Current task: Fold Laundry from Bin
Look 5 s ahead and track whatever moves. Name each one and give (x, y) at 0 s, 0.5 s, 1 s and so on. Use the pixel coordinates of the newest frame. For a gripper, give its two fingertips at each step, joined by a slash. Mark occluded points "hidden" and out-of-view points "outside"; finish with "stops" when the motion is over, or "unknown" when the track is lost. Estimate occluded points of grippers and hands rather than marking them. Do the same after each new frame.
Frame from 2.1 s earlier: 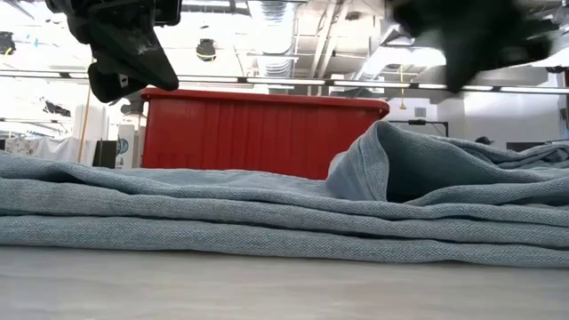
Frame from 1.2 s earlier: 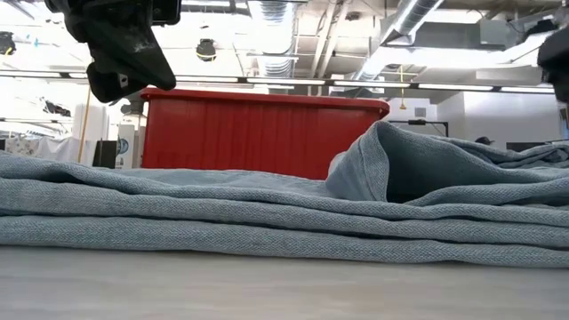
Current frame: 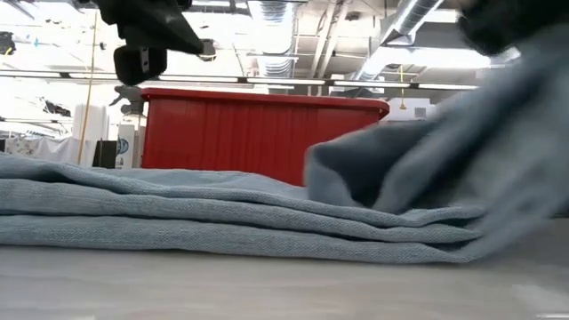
light blue jeans: (320, 191) (310, 195) (301, 199) (293, 204) (280, 203) (280, 192) (283, 206) (284, 212) (284, 212) (284, 213) (283, 209)
robot's left gripper: (201, 49)/(201, 49) (198, 31)/(198, 31) outside outside outside outside outside (146, 29)/(146, 29) (109, 131)/(109, 131) (14, 200)/(14, 200) (10, 200)/(10, 200)
robot's right gripper: (557, 105)/(559, 106) (519, 25)/(521, 26) outside outside (11, 10)/(14, 14) (36, 16)/(40, 22) (24, 3)/(47, 35) outside/(164, 0) (395, 33)/(416, 46) outside (531, 175)/outside

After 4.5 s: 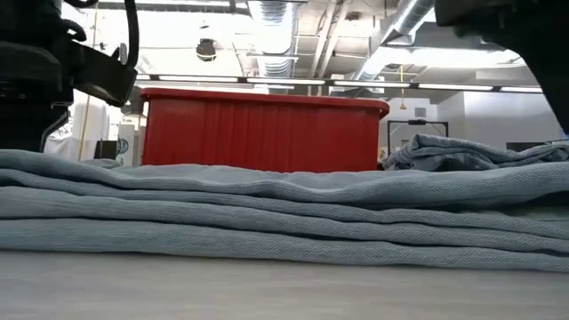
light blue jeans: (284, 213) (283, 209) (282, 204) (280, 200) (290, 193) (293, 190) (316, 182) (327, 173) (327, 173) (341, 171) (355, 168)
robot's left gripper: (14, 200)/(14, 200) (10, 200)/(10, 200) (14, 200)/(14, 200) (107, 192)/(107, 192) (291, 13)/(291, 13) (304, 166)/(304, 166) (336, 223)/(336, 223) (415, 114)/(415, 114) (246, 49)/(246, 49) (123, 148)/(123, 148) (141, 239)/(141, 239)
robot's right gripper: outside (531, 175)/outside (501, 249)/(536, 264) outside outside outside outside outside outside outside outside

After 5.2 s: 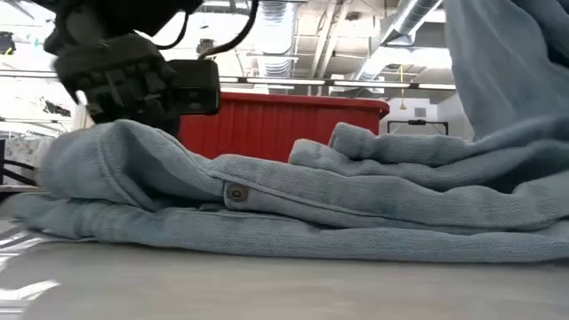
light blue jeans: (360, 167) (380, 162) (400, 157) (401, 157) (397, 159) (390, 161) (381, 164) (372, 166) stops
robot's left gripper: (175, 225)/(175, 225) (218, 208)/(218, 208) (245, 196)/(245, 196) (263, 152)/(263, 152) (247, 80)/(247, 80) (244, 74)/(244, 74) (231, 59)/(231, 59) (244, 28)/(244, 28) (347, 33)/(347, 33) (417, 65)/(417, 65) (400, 98)/(400, 98)
robot's right gripper: outside outside outside outside outside (257, 63)/(260, 69) (242, 69)/(255, 91) outside/(316, 50) (485, 55)/(487, 68) (488, 130)/(490, 129) (479, 138)/(478, 136)

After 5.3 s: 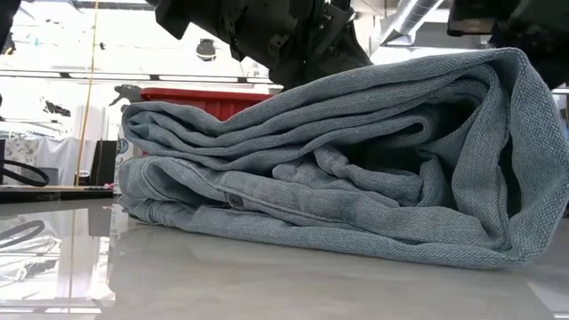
light blue jeans: (369, 167) (371, 166) (367, 170) (364, 171) (357, 172) (345, 173) (336, 172) (322, 171) (310, 169) (304, 167) (299, 167)
robot's left gripper: (400, 98)/(400, 98) (397, 103)/(397, 103) (400, 171)/(400, 171) (385, 190)/(385, 190) (372, 203)/(372, 203) (365, 209)/(365, 209) (352, 222)/(352, 222) (361, 149)/(361, 149) (291, 71)/(291, 71) (292, 134)/(292, 134) (250, 188)/(250, 188)
robot's right gripper: (472, 135)/(470, 136) (472, 160)/(472, 159) (475, 148)/(475, 148) (465, 147)/(465, 147) (446, 161)/(446, 161) (438, 161)/(438, 162) (442, 137)/(442, 144) (369, 21)/(366, 32) (337, 67)/(337, 67) (337, 144)/(337, 144) (333, 196)/(333, 197)

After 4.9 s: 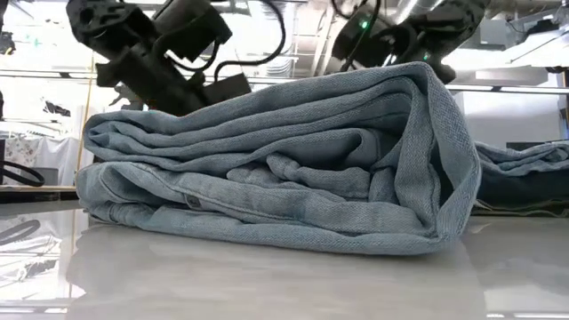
light blue jeans: (300, 165) (298, 172) (298, 172) (303, 188) (305, 198) (312, 194) (320, 188) (328, 198) (343, 195) stops
robot's left gripper: (258, 182)/(258, 182) (277, 115)/(277, 115) (287, 69)/(287, 69) (271, 154)/(271, 154) (254, 230)/(254, 230) (262, 179)/(262, 179) (259, 184)/(259, 184) (265, 176)/(265, 176) outside outside outside
robot's right gripper: (333, 186)/(333, 186) (323, 147)/(323, 148) (316, 0)/(315, 1) (281, 95)/(281, 97) (304, 256)/(304, 258) (302, 23)/(302, 25) (395, 87)/(395, 88) (428, 264)/(428, 265) outside (370, 10)/(366, 39) (353, 113)/(340, 132)

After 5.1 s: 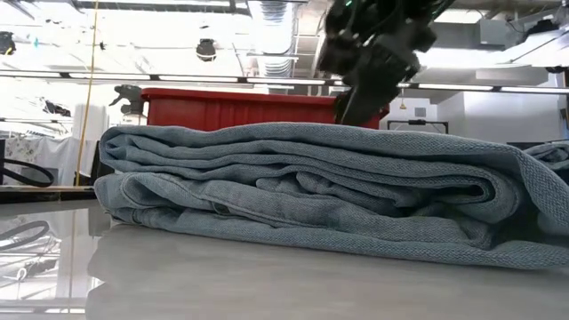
light blue jeans: (347, 194) (343, 192) (336, 191) (325, 180) (322, 177) (308, 191) (280, 180) (274, 179) (247, 184) (200, 189) (209, 188)
robot's left gripper: outside outside outside outside outside (123, 45)/(125, 34) (141, 120)/(156, 79) (176, 148)/(191, 113) (172, 164)/(190, 129) (157, 182)/(181, 146) (151, 191)/(176, 157)
robot's right gripper: (344, 125)/(331, 141) (362, 239)/(351, 244) (351, 256)/(349, 257) (323, 167)/(324, 171) (338, 107)/(340, 111) (329, 162)/(331, 166) (300, 162)/(304, 166) (291, 157)/(296, 161) (276, 165)/(282, 169) (258, 202)/(264, 205) (288, 180)/(322, 193)

